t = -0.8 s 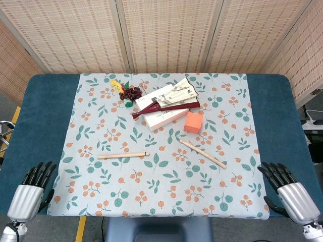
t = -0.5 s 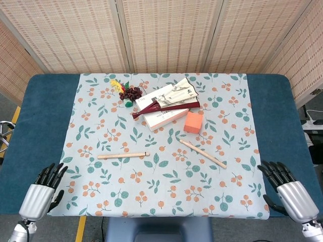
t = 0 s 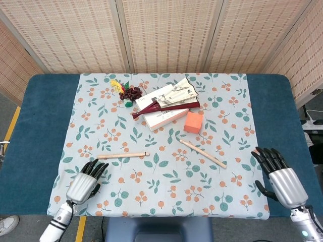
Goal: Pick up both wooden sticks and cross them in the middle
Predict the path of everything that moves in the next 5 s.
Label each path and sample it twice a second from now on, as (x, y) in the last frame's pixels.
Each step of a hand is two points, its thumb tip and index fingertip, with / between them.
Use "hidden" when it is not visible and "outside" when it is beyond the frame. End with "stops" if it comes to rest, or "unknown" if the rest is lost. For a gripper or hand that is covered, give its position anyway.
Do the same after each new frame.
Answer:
wooden drumstick: (124, 155) (124, 156) (124, 156) (125, 156) (122, 154) (117, 154) (110, 153) (110, 153) (110, 154) (108, 152) (108, 148)
wooden drumstick: (203, 154) (203, 154) (203, 154) (203, 154) (203, 154) (203, 154) (203, 154) (203, 164) (204, 166) (202, 163) (194, 164)
left robot hand: (99, 185)/(108, 164) (106, 171)/(112, 157) (111, 162)/(115, 153) (112, 161)/(115, 152) (108, 160)/(111, 152) (102, 160)/(104, 152) (96, 159)/(98, 151) (95, 159)/(97, 152) (95, 160)/(97, 152) (94, 159)/(96, 151) (95, 155)/(96, 148)
right robot hand: (256, 181)/(252, 152) (255, 181)/(249, 153) (254, 180)/(247, 153) (252, 181)/(245, 154) (243, 180)/(236, 155) (223, 173)/(217, 150) (211, 166)/(208, 150) (213, 168)/(210, 154) (213, 170)/(210, 157) (212, 170)/(209, 158) (203, 170)/(201, 160)

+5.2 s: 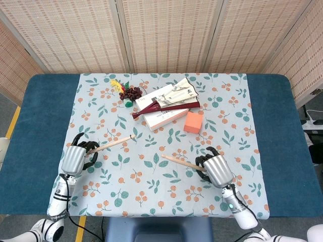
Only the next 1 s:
wooden drumstick: (109, 146) (132, 151) (138, 160)
wooden drumstick: (189, 165) (163, 168) (166, 165)
left robot hand: (96, 153)/(98, 146) (120, 159)/(122, 152) (125, 167)/(127, 160)
right robot hand: (197, 170)/(197, 161) (173, 172)/(172, 162) (175, 169)/(174, 159)

